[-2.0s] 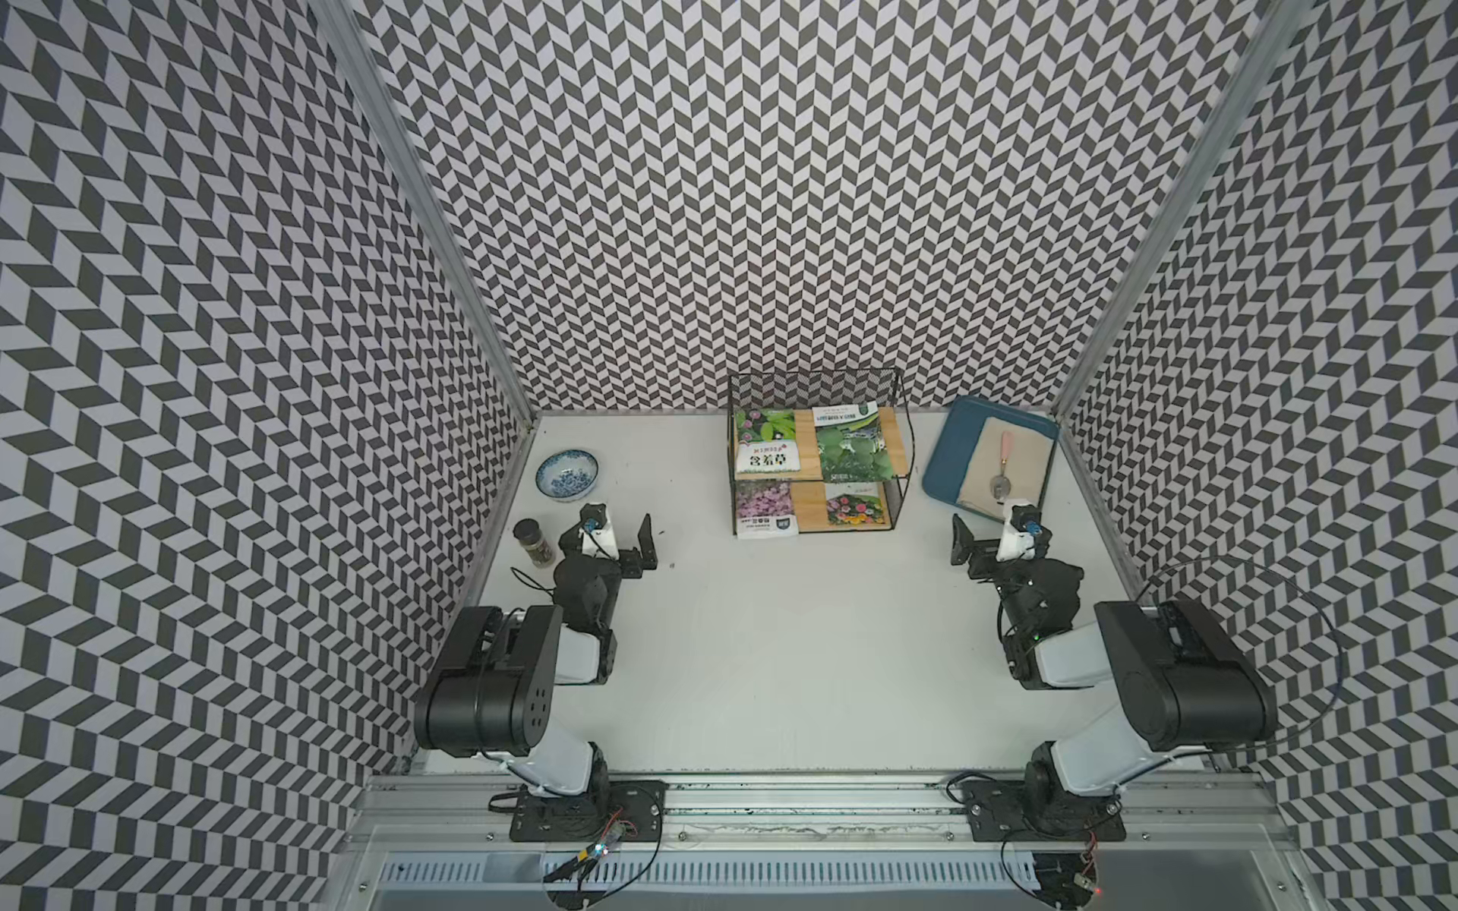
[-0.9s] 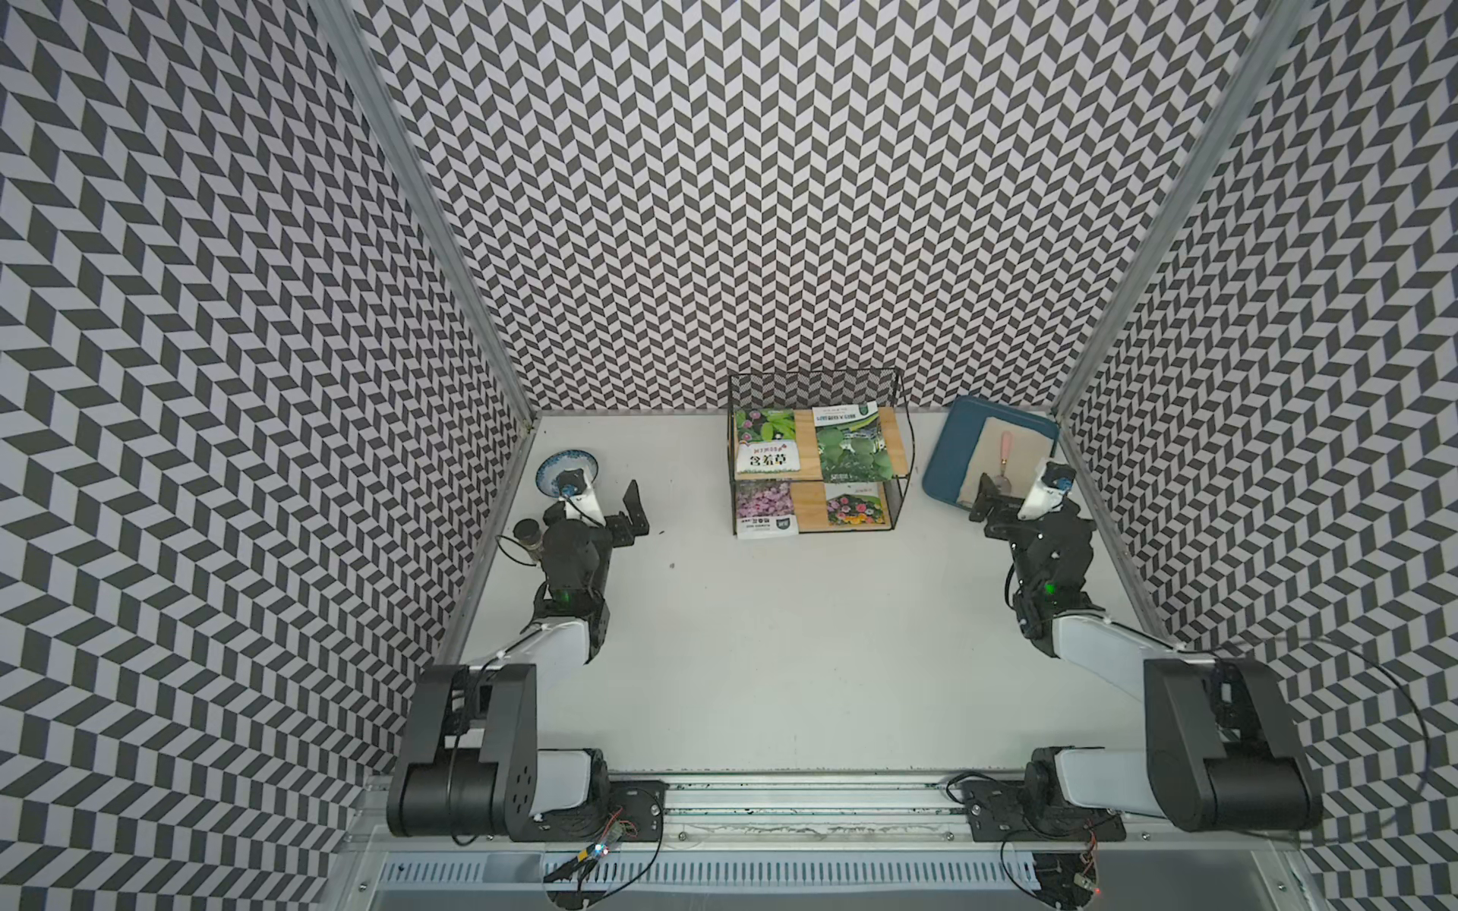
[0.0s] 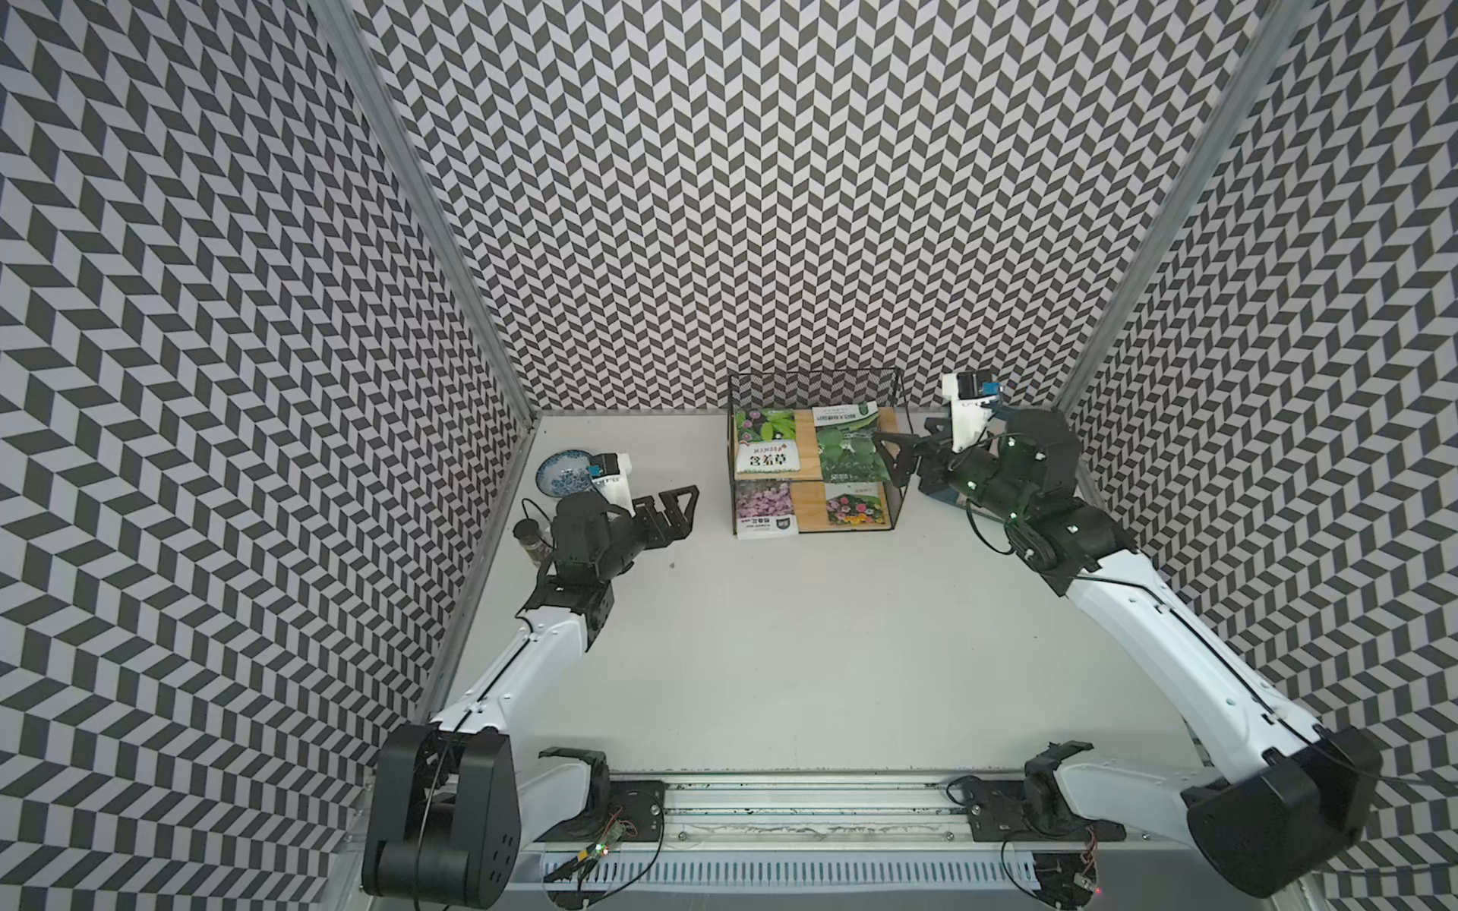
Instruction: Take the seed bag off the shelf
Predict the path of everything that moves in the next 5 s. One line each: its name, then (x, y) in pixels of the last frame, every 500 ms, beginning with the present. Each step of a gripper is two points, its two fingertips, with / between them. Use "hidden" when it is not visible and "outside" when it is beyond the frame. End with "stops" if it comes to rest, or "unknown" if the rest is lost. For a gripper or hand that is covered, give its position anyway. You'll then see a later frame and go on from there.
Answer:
dark green seed bag: (852, 442) (852, 442) (852, 442) (852, 442) (829, 440) (823, 448) stops
robot's left gripper: (655, 499)/(697, 490) (670, 507)/(711, 500) (672, 512)/(713, 507) stops
robot's right gripper: (875, 435)/(925, 424) (825, 450)/(878, 443) (827, 455)/(882, 453) (820, 449)/(874, 448) (794, 453)/(848, 448) (797, 446)/(852, 441) (830, 471)/(884, 470) (868, 494)/(904, 506) (843, 493)/(870, 508) (831, 473)/(851, 487) (834, 476)/(841, 481)

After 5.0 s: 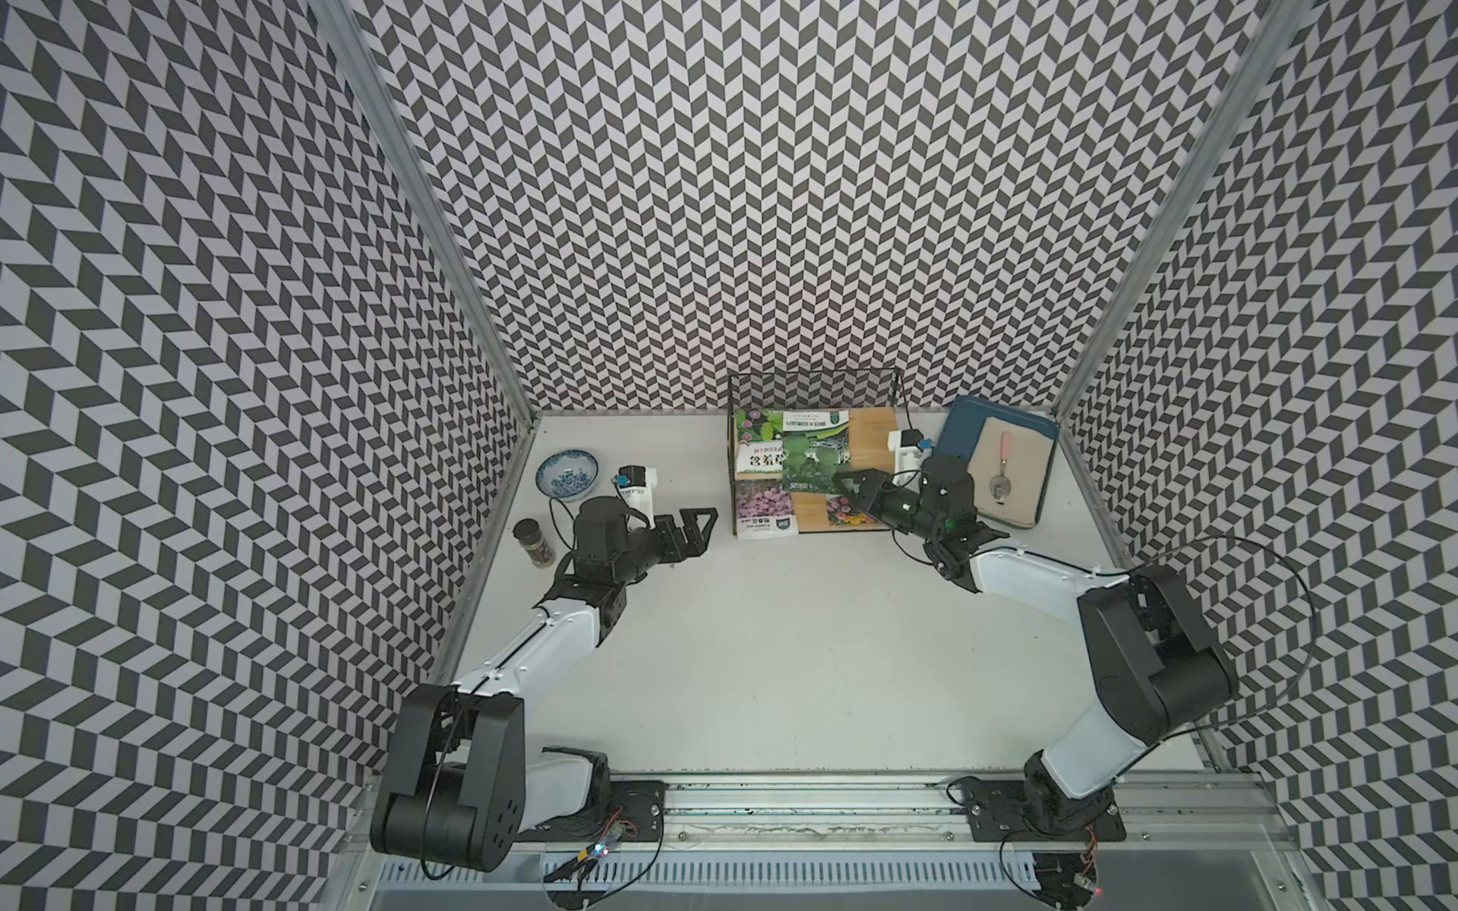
dark green seed bag: (816, 451) (811, 451) (873, 531) (913, 578) (923, 588) stops
robot's left gripper: (675, 518)/(716, 513) (675, 519)/(717, 514) (673, 522)/(716, 516) (674, 520)/(717, 516) (680, 524)/(729, 525) (725, 502)/(779, 507) (768, 457)/(826, 466) (773, 449)/(829, 458) (771, 450)/(826, 459) (777, 459)/(832, 466) (781, 464)/(835, 471)
robot's right gripper: (834, 476)/(841, 481) (836, 482)/(837, 483) (889, 546)/(890, 547) (952, 614)/(953, 616) (940, 589)/(975, 618) (948, 508)/(982, 529) (926, 452)/(955, 469) (881, 448)/(910, 461) (880, 451)/(910, 464) (886, 452)/(919, 465) (887, 458)/(920, 471)

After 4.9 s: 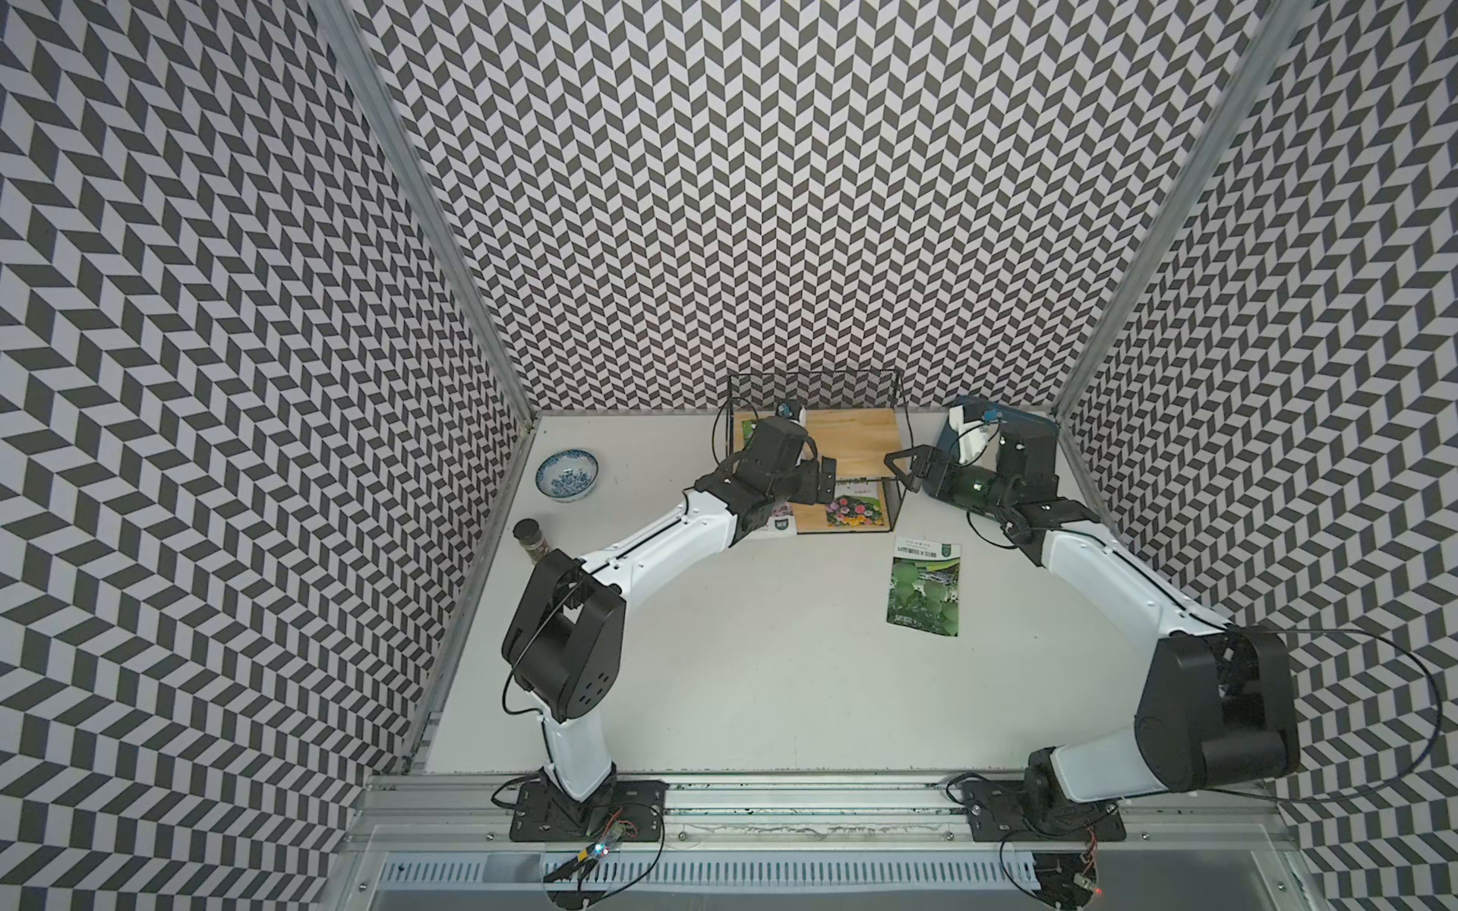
robot's left gripper: (780, 463)/(834, 470) (783, 467)/(838, 473) (775, 460)/(832, 464) (748, 506)/(798, 493) (766, 515)/(807, 498) (775, 501)/(811, 485) (778, 500)/(809, 484) (785, 484)/(812, 471) (788, 483)/(800, 477) (787, 500)/(787, 499) (772, 503)/(799, 485)

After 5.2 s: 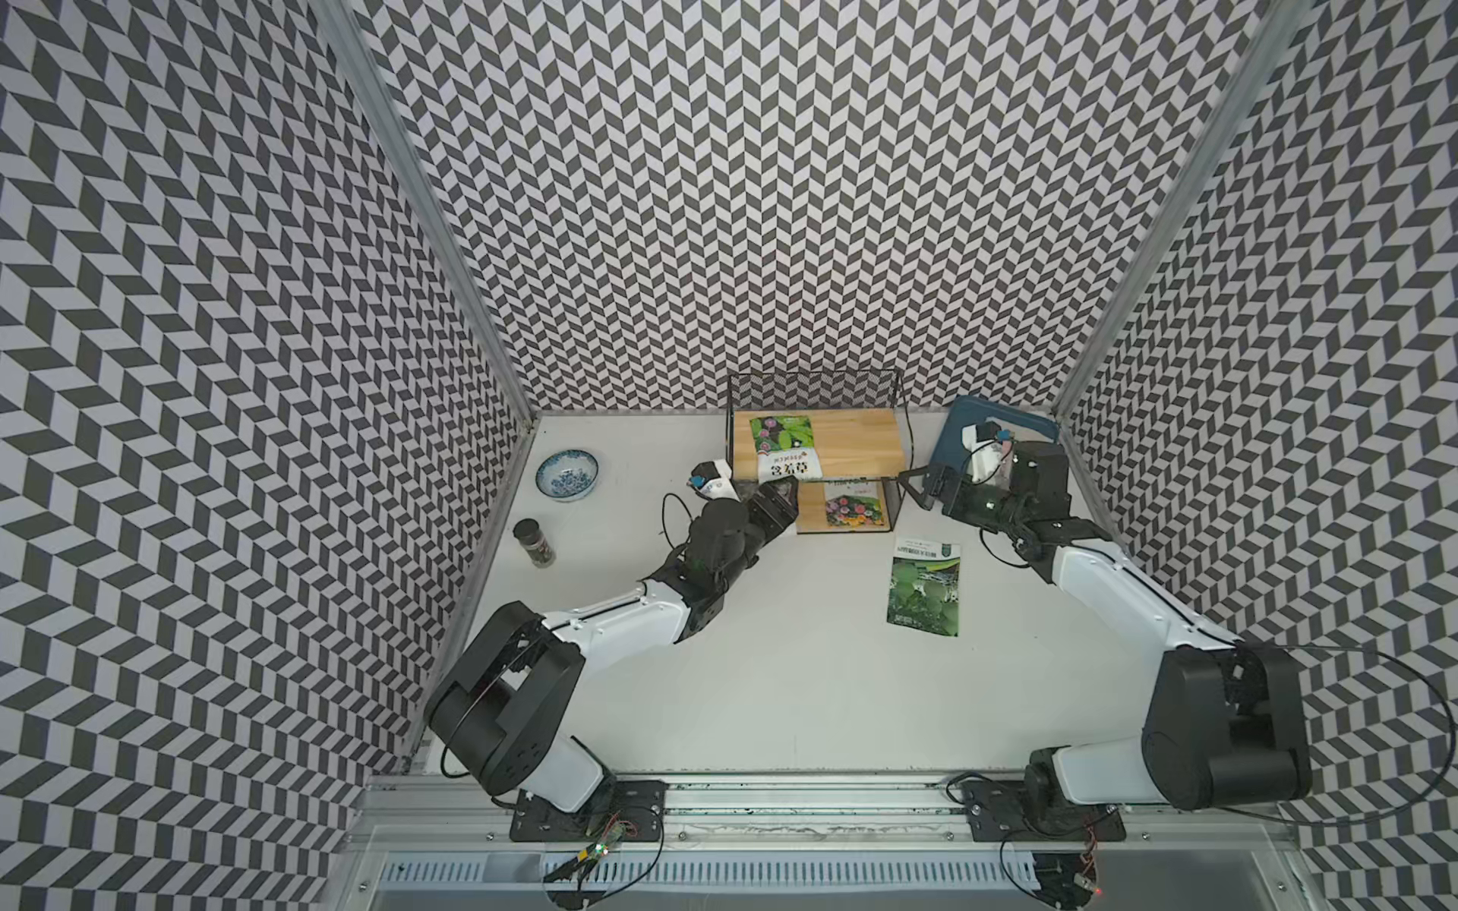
green and white seed bag with blue-edged back: (786, 449) (786, 448) (786, 446) (785, 444) (790, 455) (812, 509) (806, 524) (806, 524) (806, 524) (811, 526) (809, 540)
purple flower seed bag: (765, 506) (765, 506) (765, 506) (765, 504) (765, 501) (764, 487) (765, 474) stops
robot's left gripper: (770, 500)/(795, 479) (767, 492)/(788, 468) (767, 484)/(784, 463) (769, 493)/(785, 473) (770, 505)/(784, 486) (779, 462)/(790, 450) (788, 520)/(810, 505) (780, 536)/(809, 522) (781, 533)/(808, 521) (789, 531)/(795, 529) (791, 542)/(791, 541)
robot's right gripper: (901, 476)/(934, 489) (901, 478)/(935, 490) (902, 477)/(936, 490) (903, 476)/(937, 488) (903, 475)/(937, 488) (905, 476)/(938, 488) (905, 489)/(939, 501) (905, 502)/(940, 513) stops

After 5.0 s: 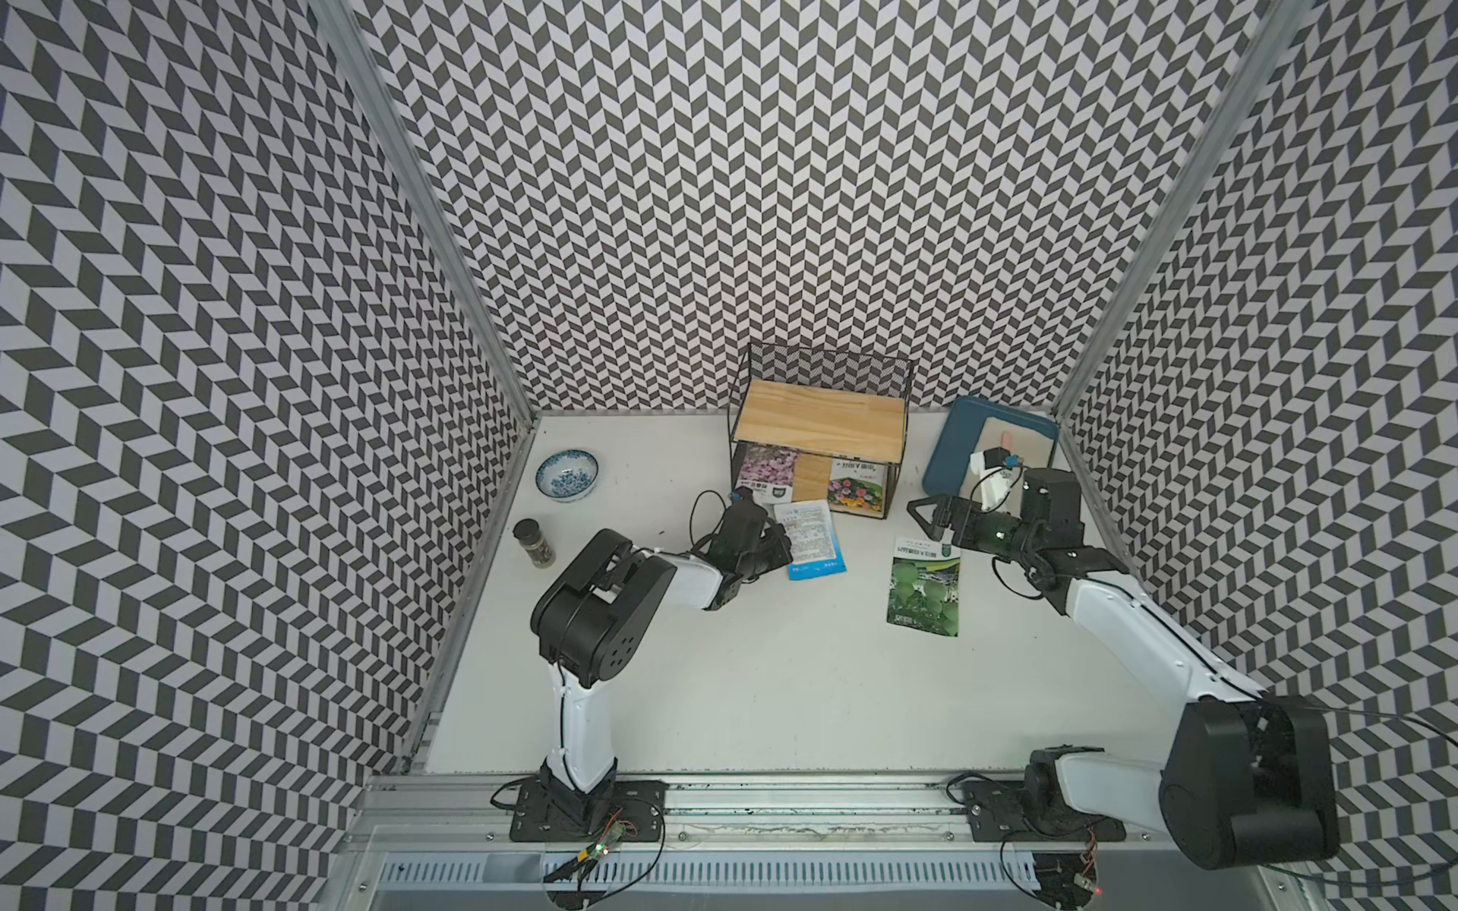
green and white seed bag with blue-edged back: (809, 540) (766, 543) (704, 564) stops
robot's left gripper: (791, 542)/(791, 541) (737, 539)/(738, 539) (673, 568)/(678, 566) (644, 557)/(682, 539) (728, 527)/(771, 524) (761, 495)/(807, 499) (766, 490)/(814, 495) (747, 526)/(793, 527) (704, 500)/(751, 484) (694, 465)/(739, 455) (718, 394)/(762, 391)
robot's right gripper: (910, 505)/(947, 515) (916, 512)/(955, 521) (912, 520)/(951, 530) (892, 514)/(932, 521) (885, 501)/(927, 509) (886, 505)/(928, 512) (886, 511)/(928, 518) (888, 515)/(929, 522) (890, 528)/(932, 533) (885, 510)/(926, 515) (884, 462)/(925, 464)

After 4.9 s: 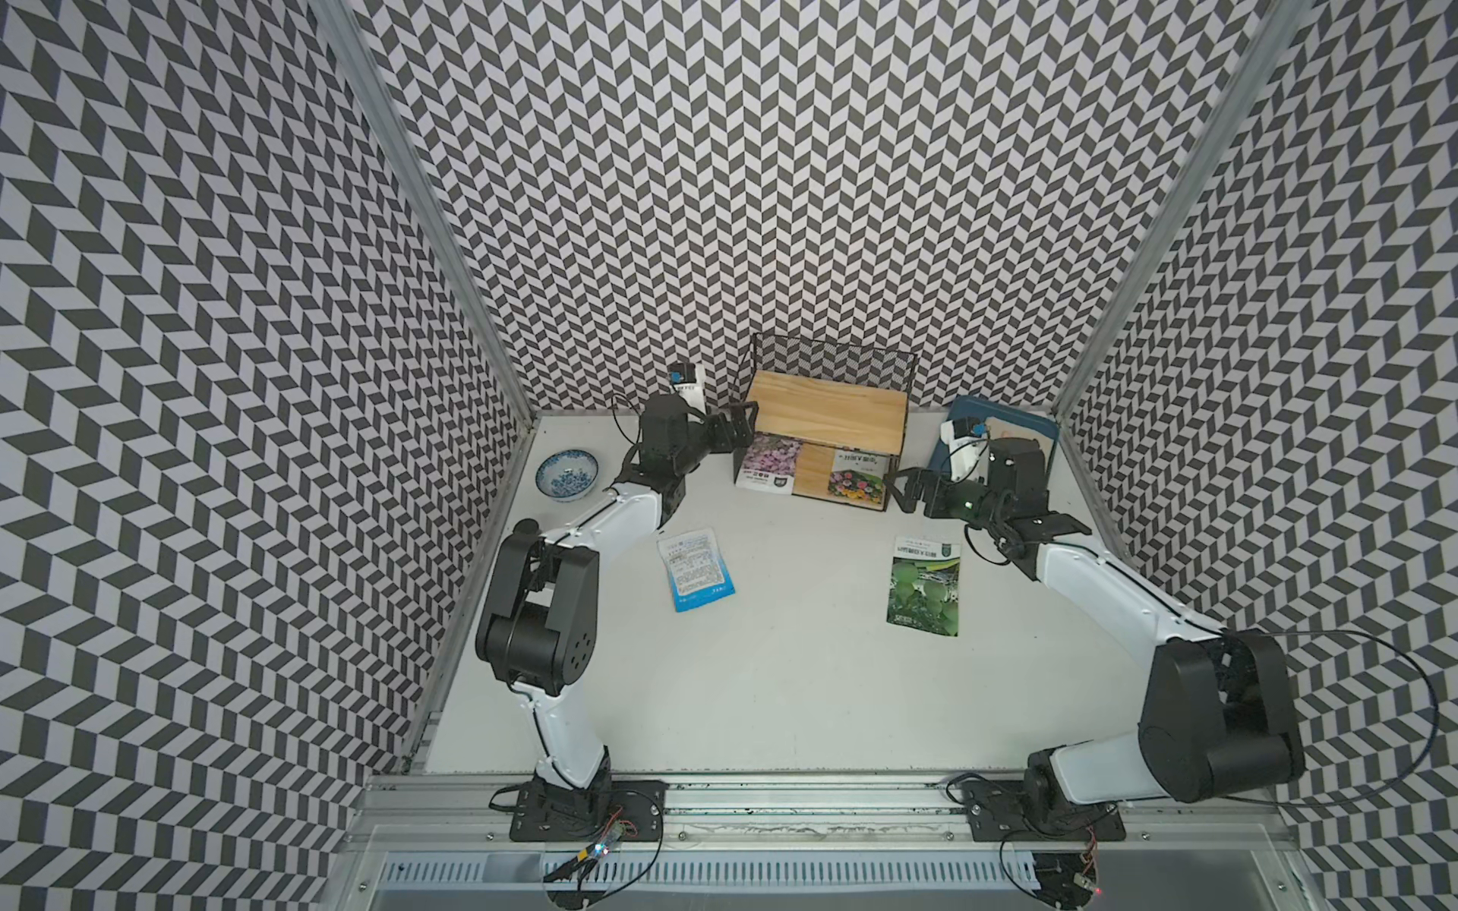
purple flower seed bag: (768, 462) (771, 466) (774, 479) (779, 487) stops
robot's left gripper: (711, 409)/(755, 405) (743, 397)/(777, 399) (747, 416)/(777, 419) (732, 440)/(770, 438) (677, 489)/(724, 478) (676, 502)/(723, 491) (677, 507)/(724, 497) (676, 513)/(724, 504) (675, 520)/(724, 511) stops
robot's right gripper: (884, 478)/(925, 480) (882, 464)/(923, 466) (885, 474)/(926, 476) (883, 529)/(923, 526) (829, 556)/(866, 551) (792, 537)/(831, 530) (779, 518)/(816, 517) (777, 519)/(811, 523) (778, 513)/(806, 520) (786, 511)/(801, 518) (794, 516)/(796, 517)

